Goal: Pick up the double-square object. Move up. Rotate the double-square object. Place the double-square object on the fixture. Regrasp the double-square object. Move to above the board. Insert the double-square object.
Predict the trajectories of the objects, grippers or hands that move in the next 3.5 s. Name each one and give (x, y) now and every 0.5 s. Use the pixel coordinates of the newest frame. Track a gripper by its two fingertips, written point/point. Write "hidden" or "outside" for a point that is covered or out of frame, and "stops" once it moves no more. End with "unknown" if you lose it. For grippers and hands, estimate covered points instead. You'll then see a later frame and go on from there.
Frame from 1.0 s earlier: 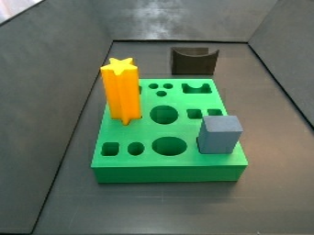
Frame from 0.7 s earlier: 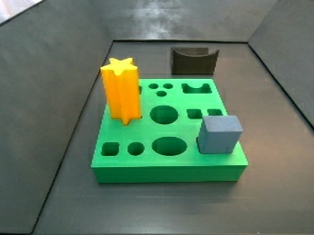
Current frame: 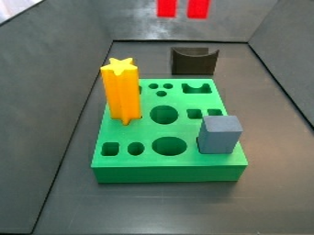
red double-square object: (184, 5) (206, 14) (222, 33) (228, 58) (220, 73) (213, 83) (215, 86) (216, 89)
gripper: outside outside (236, 26)/(209, 27) (243, 60)/(220, 62) (230, 73)/(207, 74) (220, 89)/(198, 91) (225, 88)/(204, 89) (224, 90)/(203, 91)

